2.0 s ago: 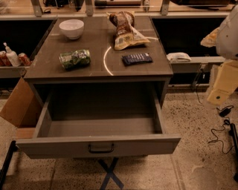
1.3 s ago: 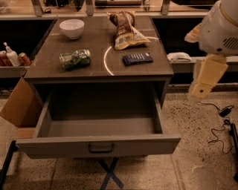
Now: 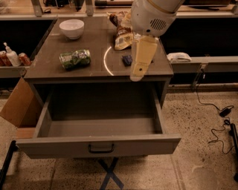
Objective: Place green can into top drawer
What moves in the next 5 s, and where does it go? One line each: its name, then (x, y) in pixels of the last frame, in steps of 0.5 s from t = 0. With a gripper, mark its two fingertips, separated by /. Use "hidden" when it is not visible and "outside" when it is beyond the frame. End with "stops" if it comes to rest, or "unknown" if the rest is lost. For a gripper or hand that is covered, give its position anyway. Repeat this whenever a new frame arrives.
robot gripper with yellow fingers: (135, 79)/(121, 24) (131, 80)/(118, 30) (126, 82)/(115, 35) (118, 81)/(109, 38) (107, 78)/(99, 38) (99, 75)/(92, 37) (94, 75)/(86, 38) (88, 73)/(82, 38) (80, 71)/(76, 43) (75, 66)/(72, 50) (73, 65)/(70, 51)

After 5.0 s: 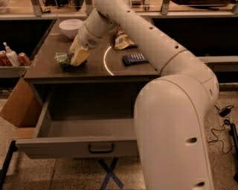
green can: (71, 59) (73, 58) (76, 57) (77, 63) (79, 70) (82, 79) (87, 94) (90, 103) (93, 108) (94, 111) (95, 113)
robot gripper with yellow fingers: (73, 65)/(70, 51) (75, 64)/(71, 49) (78, 63)/(74, 47) (79, 70)/(76, 54) (81, 76)/(78, 60) (83, 86)/(81, 70) (88, 101)/(87, 86) (90, 110)/(90, 94) (92, 115)/(93, 99) (93, 118)/(95, 103) (94, 119)/(96, 105)

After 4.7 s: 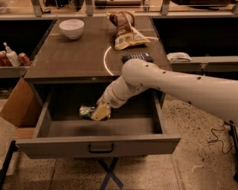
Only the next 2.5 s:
green can: (95, 112) (95, 113) (96, 114) (98, 114) (100, 114) (102, 114)
robot gripper with yellow fingers: (94, 119)/(96, 105) (94, 119)/(97, 105) (94, 119)/(98, 106) (95, 122)/(101, 105) (97, 125)/(104, 104) (97, 127)/(107, 104)

